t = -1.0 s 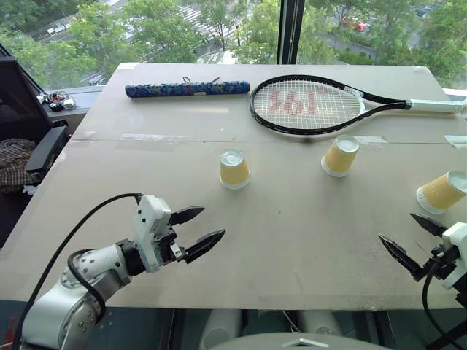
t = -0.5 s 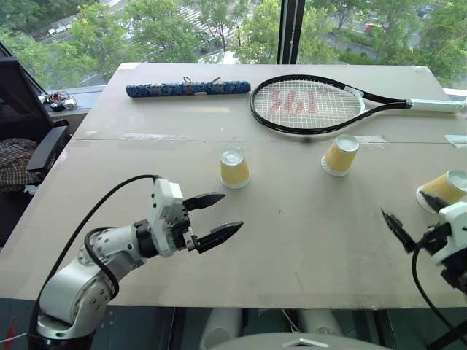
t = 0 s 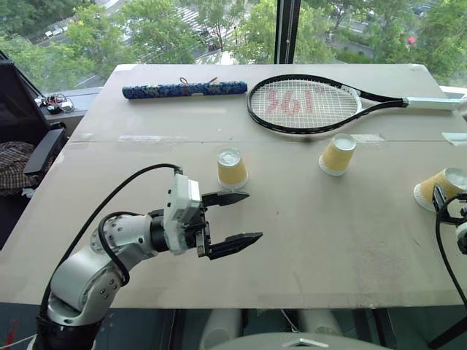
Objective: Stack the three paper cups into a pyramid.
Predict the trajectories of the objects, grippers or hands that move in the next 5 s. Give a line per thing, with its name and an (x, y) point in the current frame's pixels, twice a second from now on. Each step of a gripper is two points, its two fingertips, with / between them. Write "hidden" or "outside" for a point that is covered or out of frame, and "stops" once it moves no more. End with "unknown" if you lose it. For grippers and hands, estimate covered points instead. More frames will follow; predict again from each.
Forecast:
yellow paper cup: (442, 192) (444, 189) (426, 186) (372, 198) (367, 201) (367, 199) (371, 202) stops
left gripper: (250, 195)/(263, 233) (247, 202)/(261, 241) (245, 206)/(259, 244) (241, 207)/(258, 243) (237, 203)/(257, 236) (260, 179)/(278, 208) (296, 158)/(316, 180) (330, 140)/(350, 161) (331, 132)/(350, 154) (320, 132)/(338, 155) (309, 131)/(326, 156)
right gripper: (436, 184)/(464, 179) (437, 176)/(463, 174) (416, 175)/(445, 172) (361, 192)/(388, 179) (344, 209)/(379, 189) (356, 203)/(385, 176) (380, 219)/(418, 193) (395, 232)/(440, 210) (397, 226)/(444, 206) (392, 214)/(440, 195) (388, 203)/(435, 184)

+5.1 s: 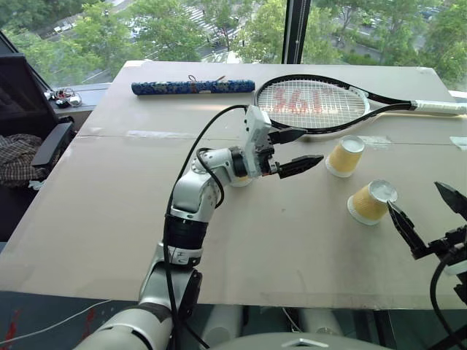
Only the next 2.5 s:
left gripper: (307, 131)/(324, 156) (304, 132)/(323, 156) (304, 132)/(326, 154) (320, 136)/(344, 156) (344, 135)/(363, 157) (322, 126)/(344, 146)
right gripper: (387, 201)/(434, 182) (381, 185)/(423, 168) (374, 172)/(413, 154) (379, 161)/(416, 146) (405, 164)/(449, 153) (390, 165)/(431, 149)

